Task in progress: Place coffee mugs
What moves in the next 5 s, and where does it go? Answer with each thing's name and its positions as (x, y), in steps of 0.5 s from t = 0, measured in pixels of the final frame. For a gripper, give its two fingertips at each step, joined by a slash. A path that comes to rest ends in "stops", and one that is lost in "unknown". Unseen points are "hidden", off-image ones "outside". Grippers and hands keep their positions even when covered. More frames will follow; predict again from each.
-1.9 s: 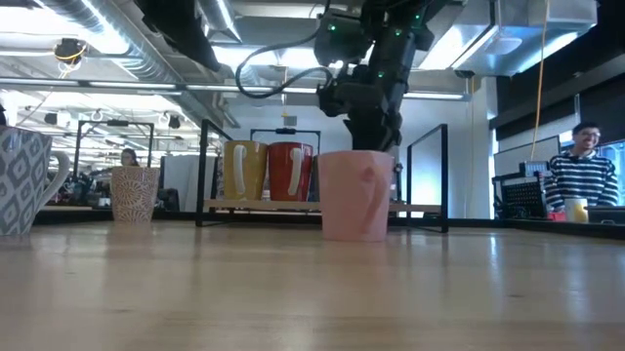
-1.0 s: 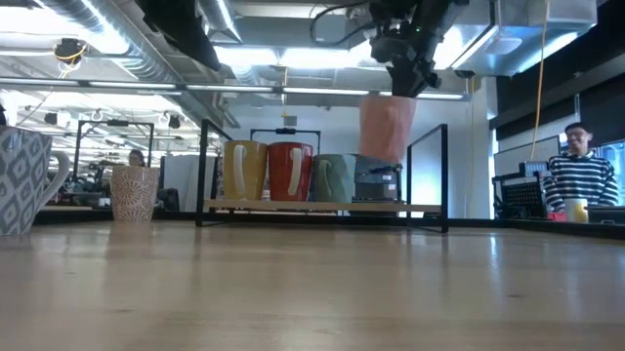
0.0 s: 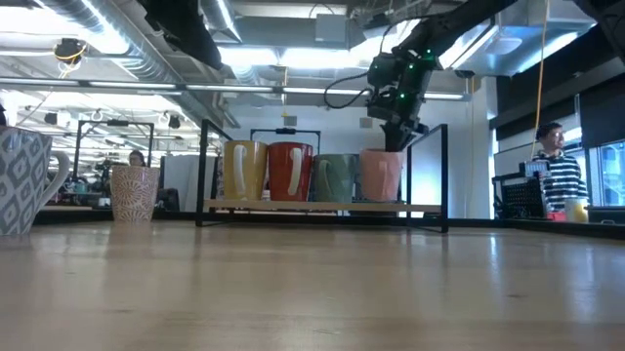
lavender mug: hidden hidden hidden hidden hidden hidden hidden hidden (589, 102) (463, 99) (400, 135)
robot's left gripper: (221, 68)/(221, 63) (221, 68)/(221, 63) (221, 68)/(221, 63) (216, 68)/(215, 61) (209, 72)/(206, 62) stops
robot's right gripper: (386, 160)/(386, 160) (384, 162)/(386, 162) (385, 164)/(391, 164) (379, 90)/(385, 94) (438, 26)/(437, 43) outside outside outside outside (452, 95)/(452, 95) (384, 116)/(384, 116)

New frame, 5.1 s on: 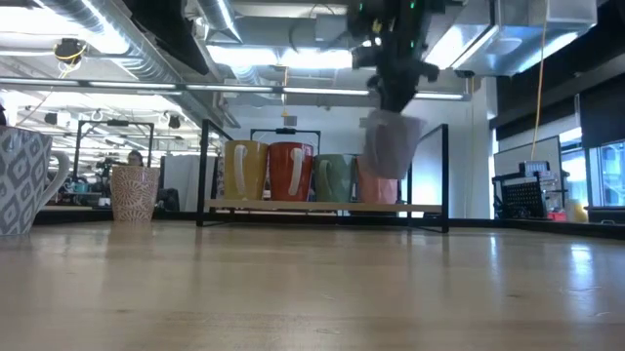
lavender mug: (393, 144) (403, 170) (400, 174) stops
robot's left gripper: (207, 74)/(203, 66) (208, 74)/(203, 66) (209, 73)/(205, 65) (208, 73)/(204, 65) (208, 73)/(203, 65) (208, 73)/(203, 65) (208, 73)/(203, 65) (208, 73)/(203, 65) (208, 73)/(203, 65) (204, 52)/(201, 39) (42, 63)/(53, 44)
robot's right gripper: (384, 127)/(383, 127) (390, 157)/(389, 157) (389, 160)/(385, 159) (385, 143)/(379, 141) (384, 121)/(389, 124) (375, 145)/(383, 146) (384, 156)/(385, 156) (393, 154)/(393, 154) (386, 154)/(388, 154) (359, 63)/(363, 72) (357, 46)/(359, 57)

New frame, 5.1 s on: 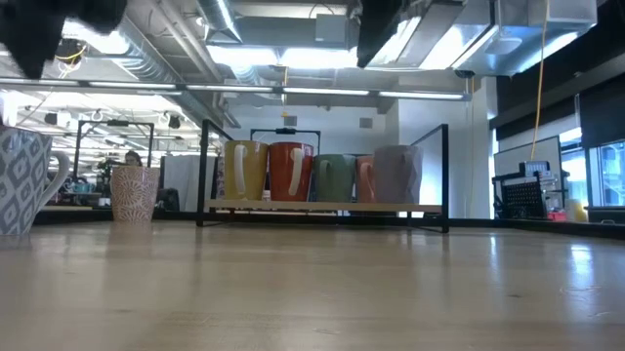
gray and white diamond-patterned mug: (14, 180) (21, 180) (61, 175) (120, 179) (179, 182) (179, 182) (179, 182) (176, 182) (172, 182) (190, 172) (282, 135)
robot's left gripper: (31, 79)/(43, 63) outside/(6, 142) (34, 140)/(30, 139) (111, 159)/(107, 159) (151, 146)/(132, 146) (152, 97)/(130, 92) (123, 33)/(110, 25) (116, 37)/(106, 28) stops
robot's right gripper: (360, 58)/(361, 66) (356, 68)/(358, 75) (369, 28)/(366, 48) (376, 61)/(376, 79) (396, 85)/(396, 105) (348, 27)/(350, 57) (278, 27)/(293, 54) (221, 84)/(250, 107) (193, 136)/(226, 146) (190, 158)/(198, 160) (300, 108)/(306, 109)

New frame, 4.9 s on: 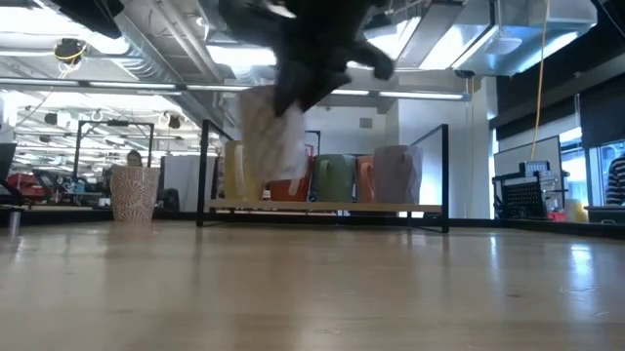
gray and white diamond-patterned mug: (272, 133) (321, 143) (328, 155) (335, 167) (338, 171) stops
robot's left gripper: (118, 37)/(107, 28) (121, 32)/(110, 22) (123, 28)/(113, 18) (124, 29)/(114, 18) (124, 29)/(114, 18) (139, 33)/(133, 24) (153, 64)/(153, 57) (163, 108)/(174, 105) (142, 148)/(155, 150) (142, 170)/(153, 173) (143, 176)/(145, 177)
robot's right gripper: (279, 112)/(285, 113) (319, 123)/(324, 123) (325, 148)/(330, 149) (327, 155)/(335, 156) (324, 156)/(343, 158) (327, 130)/(353, 132) (371, 38)/(391, 42) (439, 74)/(453, 73) (458, 93)/(470, 90) (451, 90)/(463, 88) (450, 90)/(462, 87)

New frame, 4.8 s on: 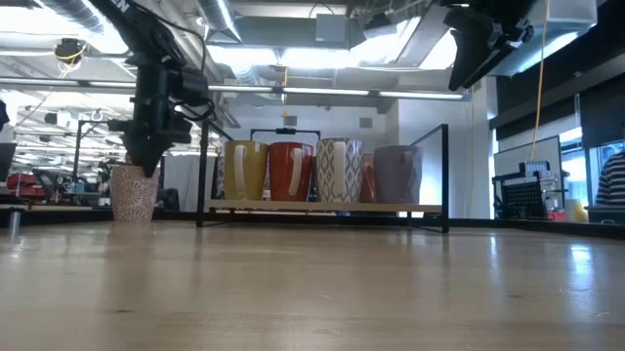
red and white floral-patterned mug: (134, 193) (126, 186) (123, 150) (162, 165) (200, 178) (237, 187) (237, 187) (237, 187) (238, 187) (245, 187) (260, 170)
robot's left gripper: (141, 175)/(148, 177) (142, 170)/(142, 170) (130, 123)/(130, 122) (145, 129)/(145, 128) (229, 149)/(230, 149) (243, 150)/(247, 145) (228, 88)/(222, 81) (224, 149)/(212, 147) (225, 157)/(213, 156) (220, 170)/(209, 168) (220, 159)/(220, 157)
robot's right gripper: (450, 90)/(462, 87) (450, 90)/(462, 87) (441, 86)/(453, 85) stops

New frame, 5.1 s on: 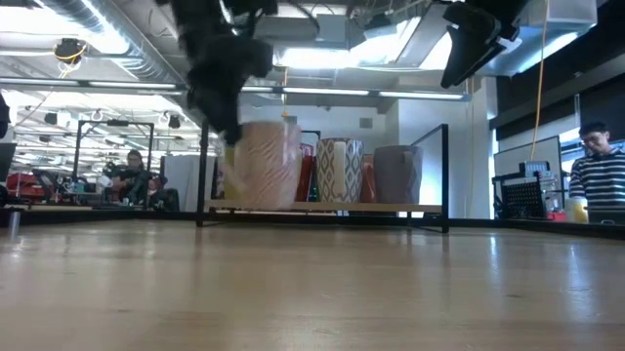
red and white floral-patterned mug: (264, 166) (277, 164) (288, 168) (296, 169) stops
robot's left gripper: (232, 146)/(235, 144) (255, 141)/(260, 140) (269, 152)/(278, 150) (276, 152)/(287, 148) (289, 146)/(299, 141) (287, 135)/(296, 130) (256, 71)/(257, 59) outside outside outside outside

